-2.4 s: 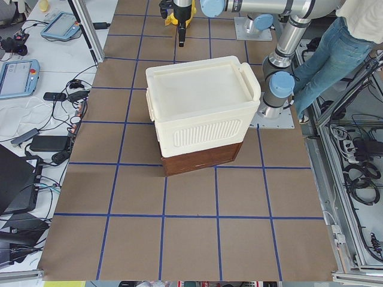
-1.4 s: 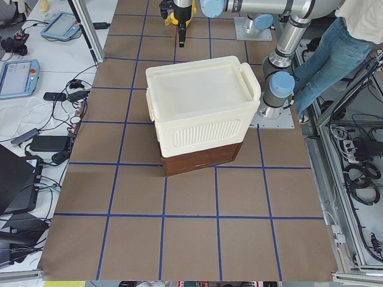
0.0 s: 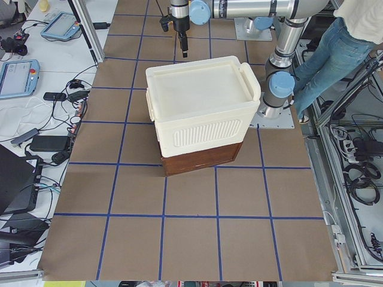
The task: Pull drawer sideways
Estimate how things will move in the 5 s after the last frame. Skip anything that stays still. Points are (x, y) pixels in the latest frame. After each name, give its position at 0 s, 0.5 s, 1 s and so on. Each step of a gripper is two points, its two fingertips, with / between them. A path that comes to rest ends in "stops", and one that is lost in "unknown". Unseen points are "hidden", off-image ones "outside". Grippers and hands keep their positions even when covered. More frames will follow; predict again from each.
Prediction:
black robot gripper: (186, 57)/(184, 52) (185, 68)/(183, 63) (185, 77)/(183, 72) (185, 85)/(183, 80) (184, 89)/(183, 84) (184, 93)/(182, 88) (183, 97)/(182, 92) stops

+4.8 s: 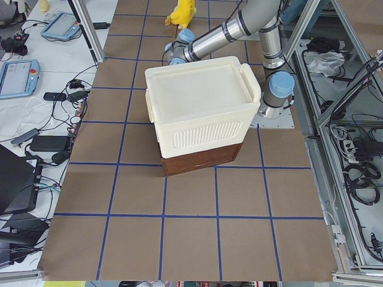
black robot gripper: (183, 99)/(181, 95) (183, 98)/(182, 94) (183, 97)/(182, 94) (183, 96)/(182, 93) (184, 94)/(183, 91) (184, 93)/(183, 90) (185, 92)/(183, 89) (185, 91)/(184, 88) (185, 90)/(184, 87) stops

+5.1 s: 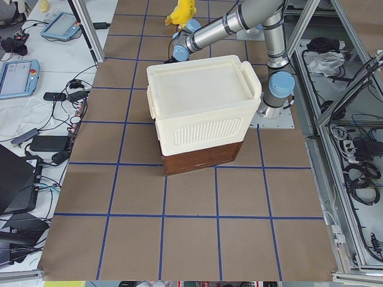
black robot gripper: (186, 87)/(184, 84) (185, 87)/(184, 84) (185, 86)/(184, 83) (185, 85)/(184, 82) (185, 85)/(184, 82) (185, 84)/(184, 81) (185, 83)/(184, 79) (185, 81)/(184, 78) stops

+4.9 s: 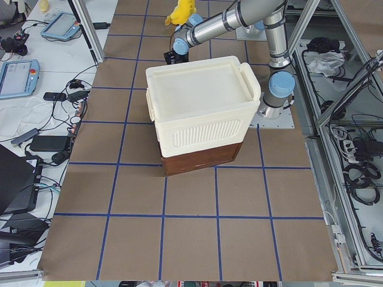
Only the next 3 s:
black robot gripper: (186, 80)/(184, 75) (185, 78)/(184, 73) (185, 68)/(184, 63) (185, 57)/(184, 52) (184, 49)/(184, 44) (182, 48)/(181, 42) (179, 46)/(179, 41)

